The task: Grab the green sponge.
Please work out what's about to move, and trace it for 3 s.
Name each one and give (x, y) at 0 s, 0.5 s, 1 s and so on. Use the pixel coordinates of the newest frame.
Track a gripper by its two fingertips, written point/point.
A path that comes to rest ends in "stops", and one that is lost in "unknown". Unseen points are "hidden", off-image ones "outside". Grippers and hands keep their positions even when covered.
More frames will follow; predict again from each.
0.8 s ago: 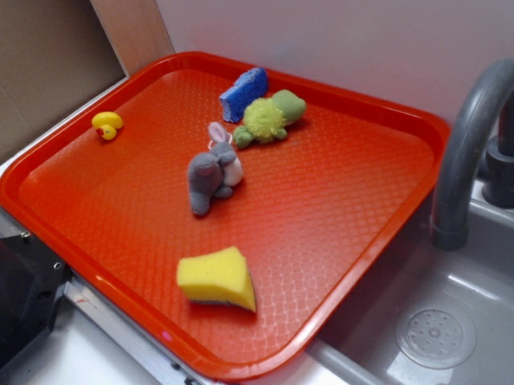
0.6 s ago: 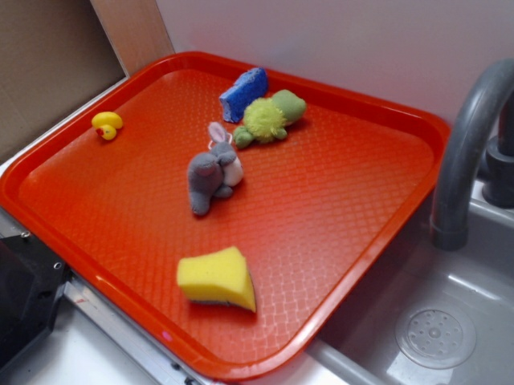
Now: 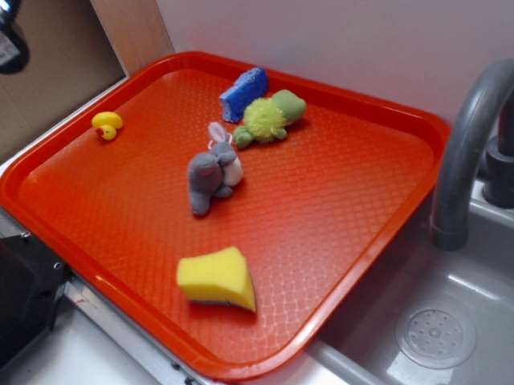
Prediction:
black robot gripper: (14, 66)/(28, 0) (83, 146)/(110, 79) (130, 224)/(158, 159) (177, 302)/(206, 239) (195, 310)/(220, 256) (204, 299)/(224, 257) (206, 292)/(220, 258)

